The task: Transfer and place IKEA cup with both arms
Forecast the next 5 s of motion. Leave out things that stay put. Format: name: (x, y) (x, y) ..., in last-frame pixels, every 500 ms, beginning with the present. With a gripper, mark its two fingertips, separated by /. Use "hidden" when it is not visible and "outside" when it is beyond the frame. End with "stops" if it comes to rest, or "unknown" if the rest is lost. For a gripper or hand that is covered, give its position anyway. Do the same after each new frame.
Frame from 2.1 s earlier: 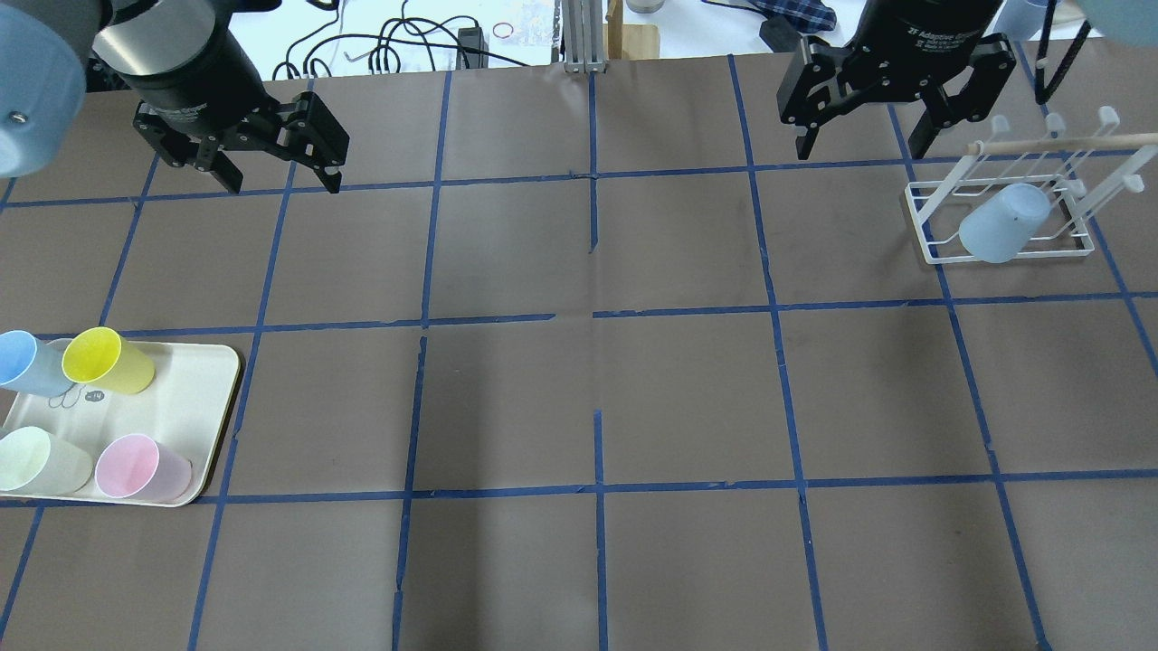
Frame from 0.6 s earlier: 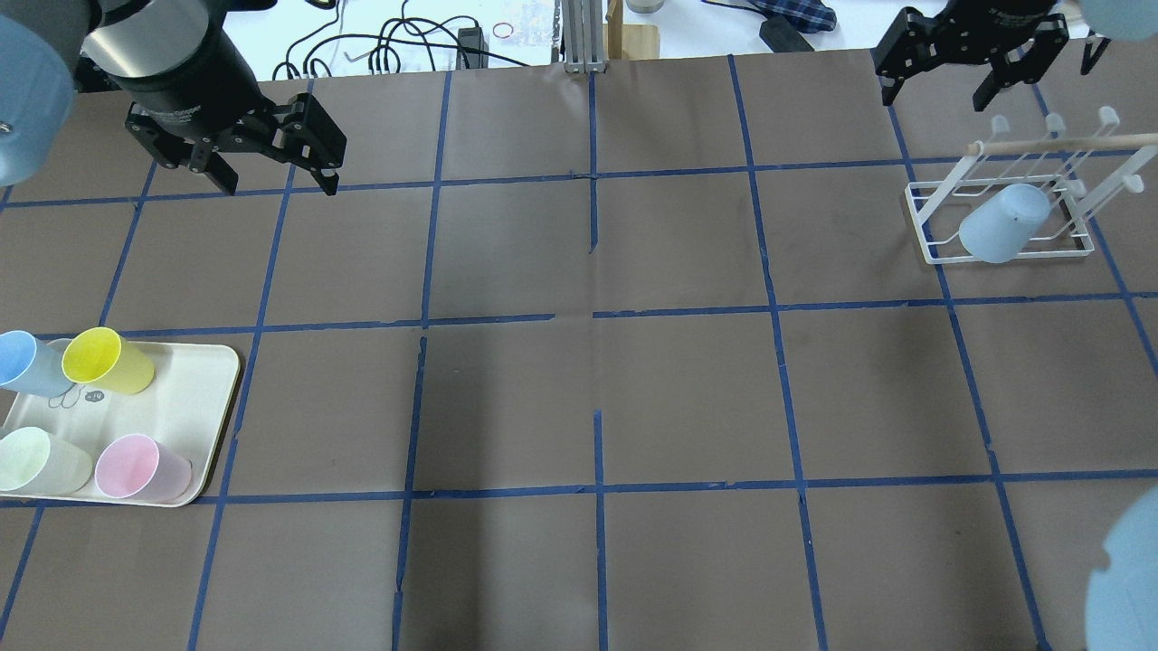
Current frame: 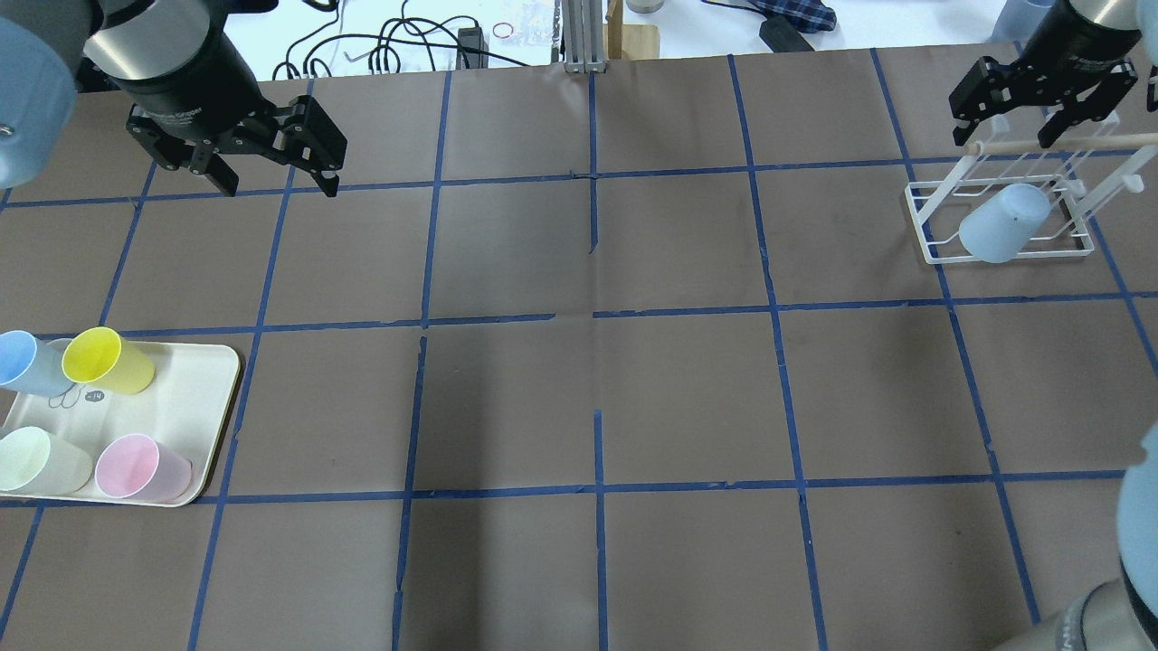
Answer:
light blue cup: (1004, 222) (1004, 222) (1004, 222) (1004, 222) (1005, 222) (1012, 213) (1030, 190) (978, 160) (869, 137) (746, 98) (650, 66)
robot's left gripper: (239, 189)/(331, 189) (239, 189)/(331, 189) (238, 189)/(330, 190) (234, 181)/(327, 181) (234, 180)/(327, 180) (234, 181)/(327, 181) (235, 180)/(327, 180) (236, 181)/(328, 181) (259, 189)/(347, 184) (278, 217)/(346, 182) (409, 241)/(427, 169)
robot's right gripper: (962, 139)/(1041, 141) (993, 175)/(1068, 175) (992, 201)/(1065, 200) (980, 208)/(1052, 207) (977, 210)/(1040, 210) (987, 203)/(1037, 203) (1007, 176)/(1061, 174) (965, 142)/(1021, 143) (839, 120)/(885, 138) (731, 62)/(762, 110) (641, 18)/(663, 90)

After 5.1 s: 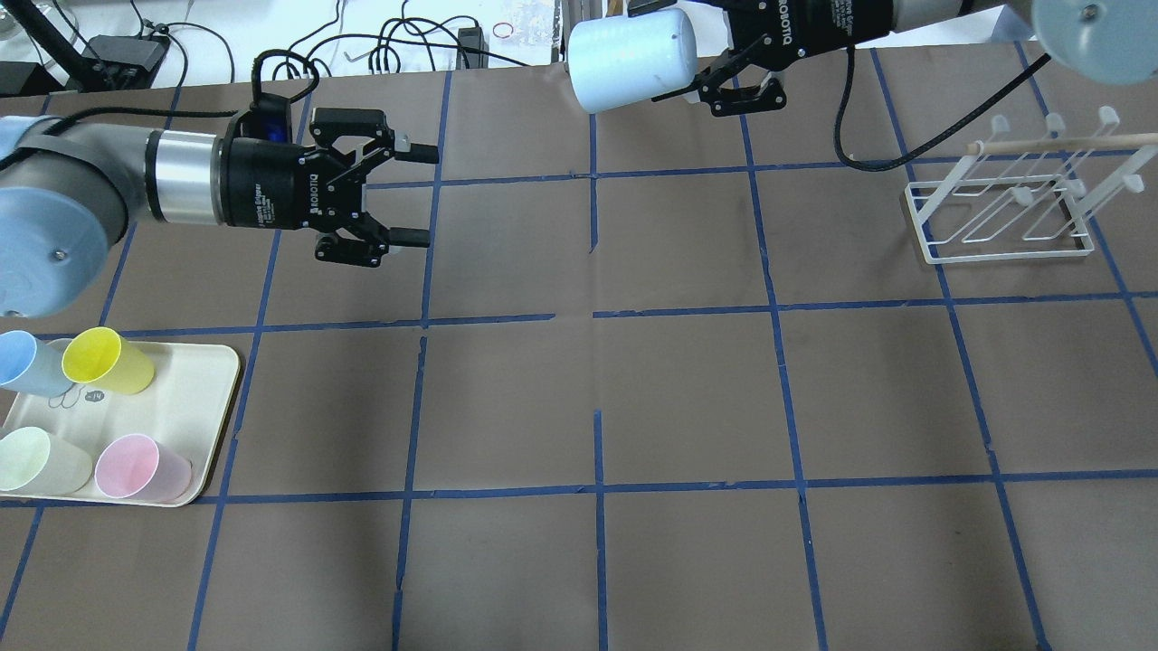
light blue cup: (631, 60) (574, 96) (561, 109) (561, 109) (564, 111) (569, 102) (545, 121) (464, 223) (329, 320) (218, 343) (172, 362)
robot's left gripper: (434, 235)/(443, 158) (531, 200)/(520, 109) (552, 198)/(539, 107) (562, 190)/(551, 115) (567, 154)/(564, 136) (565, 143)/(564, 139) (550, 146)/(549, 142) (452, 247)/(452, 245) (311, 321)/(313, 320) (177, 339)/(179, 339) (148, 352)/(149, 352)
robot's right gripper: (628, 17)/(648, 91) (565, 57)/(589, 129) (558, 63)/(582, 135) (558, 67)/(583, 137) (559, 68)/(585, 141) (572, 40)/(608, 138) (686, 37)/(724, 121) (773, 137)/(840, 179) (770, 182)/(856, 192) (782, 155)/(877, 161) (786, 153)/(883, 158)

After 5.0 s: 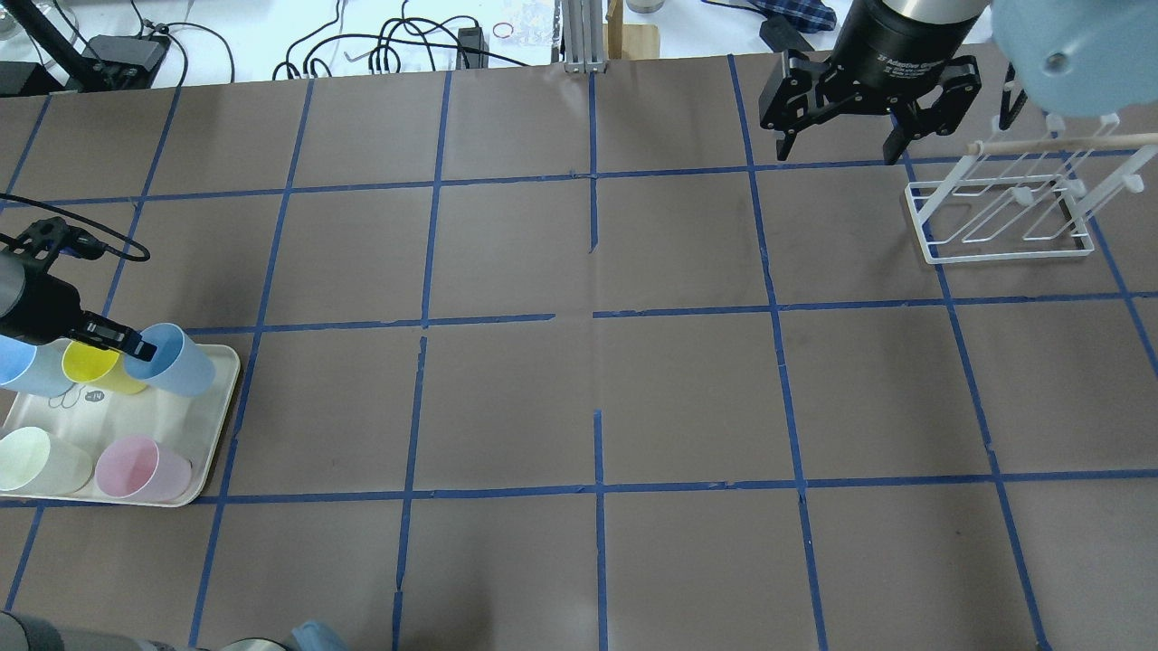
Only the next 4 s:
robot's left gripper: (147, 351)/(149, 352) (152, 354)/(154, 355) (157, 356)/(159, 356) (162, 355)/(164, 356) (143, 335)/(175, 344) (167, 265)/(210, 273) (260, 198)/(331, 206) (281, 200)/(376, 203) (242, 205)/(339, 202)

